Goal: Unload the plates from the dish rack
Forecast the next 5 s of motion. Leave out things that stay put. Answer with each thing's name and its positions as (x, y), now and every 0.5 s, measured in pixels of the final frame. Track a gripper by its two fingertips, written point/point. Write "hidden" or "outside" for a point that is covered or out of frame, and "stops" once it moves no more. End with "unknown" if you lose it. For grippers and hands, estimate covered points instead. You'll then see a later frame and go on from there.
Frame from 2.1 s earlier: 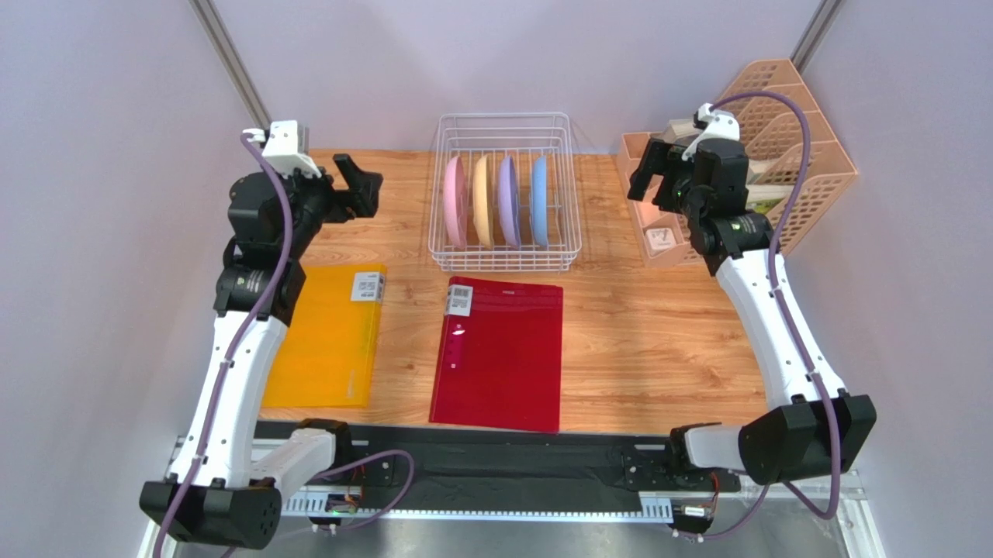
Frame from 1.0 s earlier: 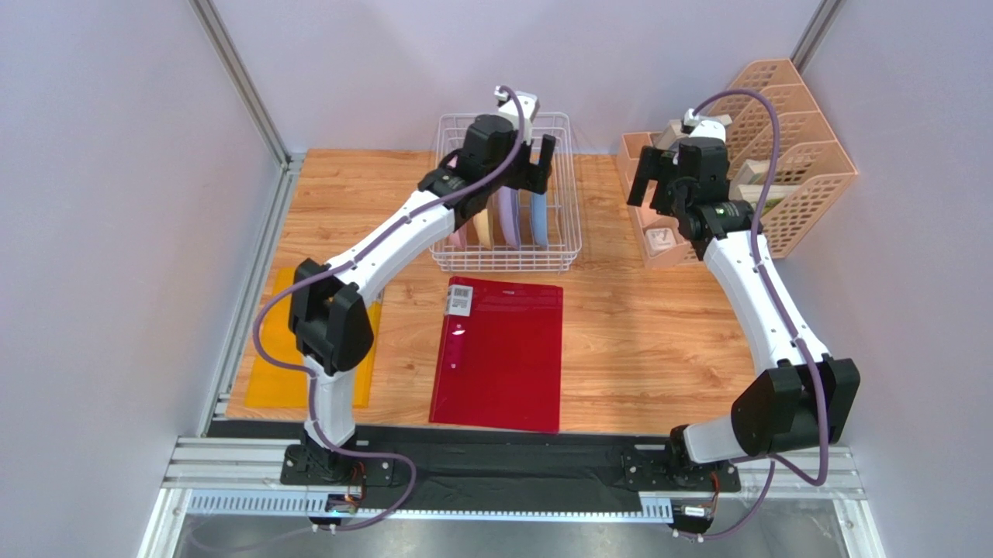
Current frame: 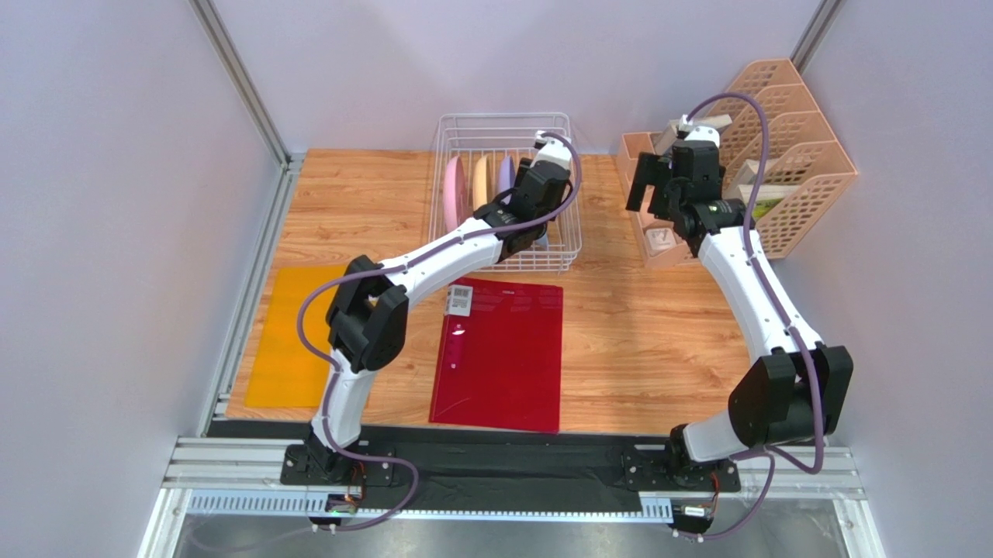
blue plate: (538, 200) hidden (529, 198) (530, 187) (561, 169) (569, 200) (556, 250) (588, 253) (609, 276) (623, 313) (625, 316)
robot's left gripper: (528, 188)/(547, 194) (526, 180)/(526, 180) (529, 178)/(529, 178) (533, 164)/(533, 164) (529, 150)/(529, 150) (530, 158)/(530, 158) (515, 215)/(515, 215) (546, 218)/(546, 218) (524, 214)/(562, 225) (487, 189)/(528, 198) (470, 187)/(509, 193)
robot's right gripper: (638, 196)/(686, 205) (638, 200)/(686, 210) (638, 203)/(685, 212) (638, 203)/(685, 212) (639, 213)/(686, 224) (631, 224)/(676, 236) (620, 236)/(658, 251) (621, 253)/(635, 259) (665, 276)/(665, 276) (667, 329)/(667, 329) (666, 325)/(675, 331)

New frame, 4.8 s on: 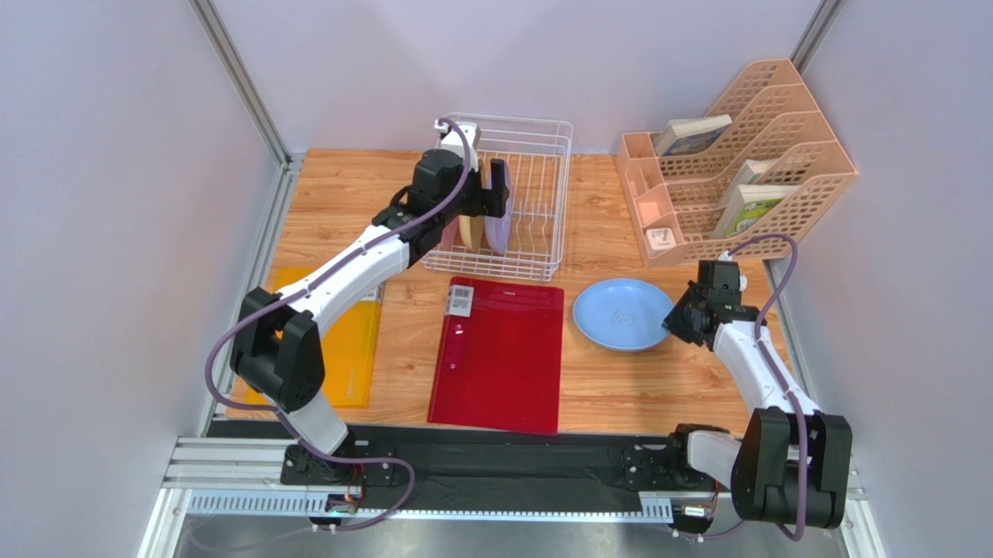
purple plate: (496, 205) (496, 205) (500, 206) (498, 209) (502, 194) (524, 182) (550, 211) (570, 236) (587, 249) (623, 291) (627, 311)
robot's left gripper: (467, 186)/(508, 192) (477, 190)/(512, 196) (492, 204)/(508, 208) (489, 196)/(489, 196) (486, 181)/(486, 181) (483, 163)/(483, 163) (508, 177)/(508, 177) (526, 210)/(526, 210) (503, 209)/(532, 220) (468, 202)/(512, 214) (462, 203)/(507, 215)
robot's right gripper: (667, 325)/(669, 327) (665, 325)/(688, 342) (675, 310)/(703, 330) (675, 309)/(703, 329) (677, 303)/(707, 325) (665, 285)/(697, 306) (628, 244)/(657, 260) (596, 242)/(615, 250) (633, 263)/(633, 263) (671, 313)/(672, 313) (668, 336)/(669, 336)

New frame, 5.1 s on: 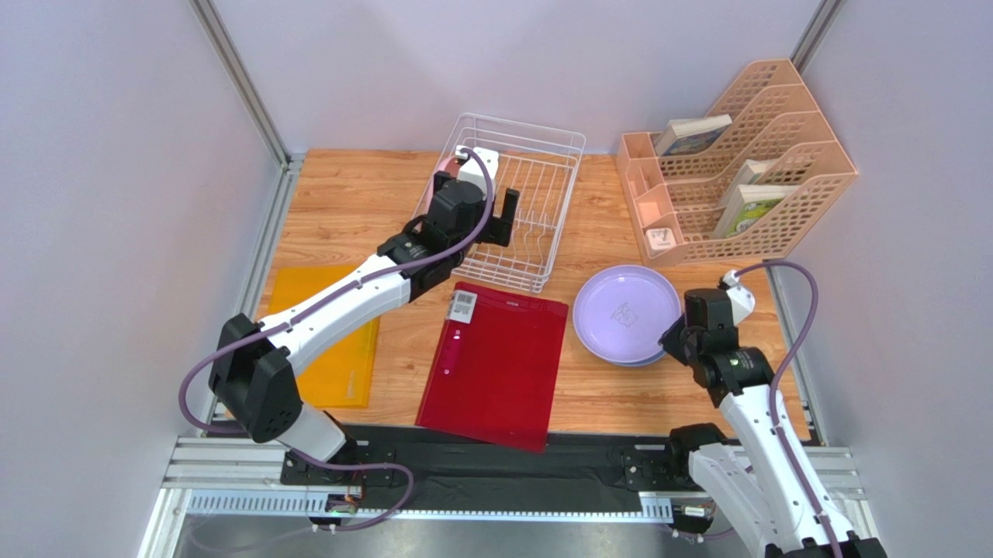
robot's right gripper: (668, 336)/(668, 336) (668, 335)/(668, 335) (667, 335)/(668, 335) (667, 333)/(668, 334) (667, 334)/(667, 334) (669, 335)/(669, 335) (674, 337)/(675, 337) (675, 339)/(676, 339) (672, 349)/(673, 349) (655, 334)/(674, 349) (656, 313)/(685, 336)

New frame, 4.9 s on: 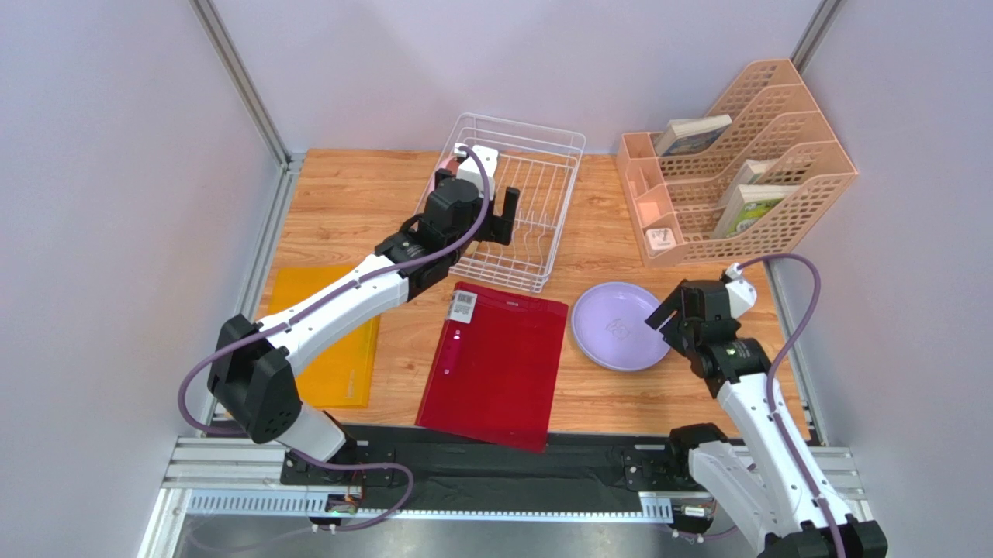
robot's left gripper: (467, 200)/(510, 213) (473, 201)/(516, 216) (476, 190)/(520, 205) (455, 178)/(502, 189) (430, 178)/(478, 188) (389, 173)/(437, 178) (388, 177)/(433, 183) (394, 184)/(437, 190) (390, 180)/(435, 185) (395, 176)/(440, 183) (430, 169)/(470, 183)
robot's right gripper: (655, 316)/(684, 339) (646, 262)/(681, 283) (594, 219)/(634, 230) (586, 212)/(628, 219) (589, 206)/(631, 211) (588, 209)/(631, 212) (587, 212)/(630, 213) (587, 227)/(629, 227) stops

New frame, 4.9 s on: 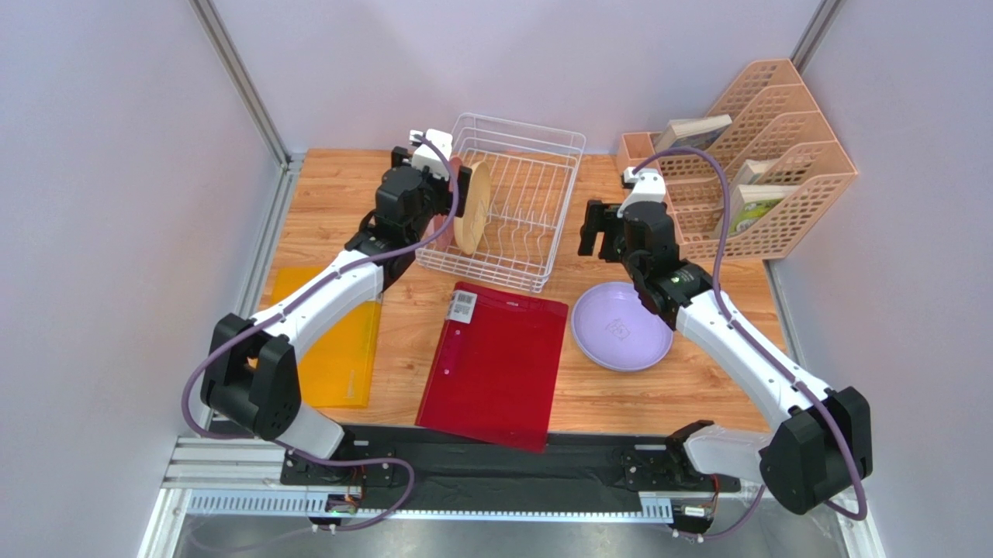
yellow plate: (472, 206) (472, 206) (472, 206) (472, 207) hidden (469, 208) (488, 203) (502, 202) (499, 203) (488, 189) (505, 172)
pink plate: (444, 201) (444, 201) (444, 201) (445, 200) (443, 200) (442, 202) (460, 202) (476, 202) (473, 202) (462, 200) (458, 198)
white wire dish rack: (496, 203) (496, 203) (496, 203) (501, 208) (502, 210) (501, 212) (517, 211) (532, 210) (530, 211) (518, 208) (514, 206)
red folder: (495, 366) (495, 366) (495, 366) (488, 380) stops
robot's left gripper: (421, 168)/(462, 181) (447, 177)/(482, 193) (459, 192)/(474, 199) (458, 190)/(458, 190) (455, 181)/(455, 181) (452, 180)/(452, 180) (474, 181)/(474, 181) (493, 181)/(493, 181) (485, 184)/(485, 184) (478, 173)/(478, 173) (474, 152)/(474, 152)
robot's right gripper: (583, 230)/(625, 231) (581, 234)/(622, 235) (580, 237)/(621, 238) (581, 239)/(622, 241) (584, 238)/(625, 241) (585, 239)/(626, 242) (585, 240)/(626, 243) (592, 246)/(633, 251) (597, 248)/(638, 255) stops

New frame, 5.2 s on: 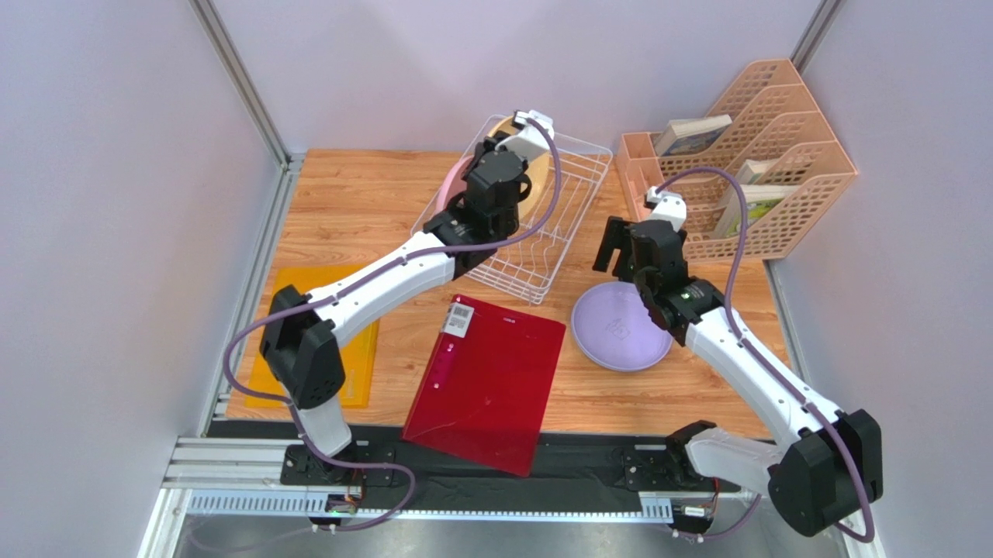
yellow plate: (517, 167) (544, 215) (555, 228) (601, 249) (632, 293) (627, 318) stops
pink plate: (458, 198) hidden (458, 198) (458, 198) (458, 198) (458, 198) (459, 199) (464, 200) (465, 197) (461, 181) (503, 185)
robot's left gripper: (483, 146)/(483, 146) (507, 183)/(507, 183) (517, 197)/(517, 197) (493, 190)/(528, 202) (439, 173)/(481, 181) (441, 191)/(480, 199) (445, 192)/(476, 198) (449, 192)/(449, 192) (451, 189)/(451, 189) (444, 175)/(444, 175) (452, 152)/(452, 152)
robot's right gripper: (602, 249)/(644, 257) (605, 230)/(643, 241) (593, 233)/(614, 241) (643, 264)/(643, 264) (676, 313)/(676, 314) (670, 340)/(671, 340) (658, 311)/(686, 333) (665, 290)/(695, 312) (665, 290)/(694, 312) (661, 287)/(691, 309) (647, 274)/(677, 292)

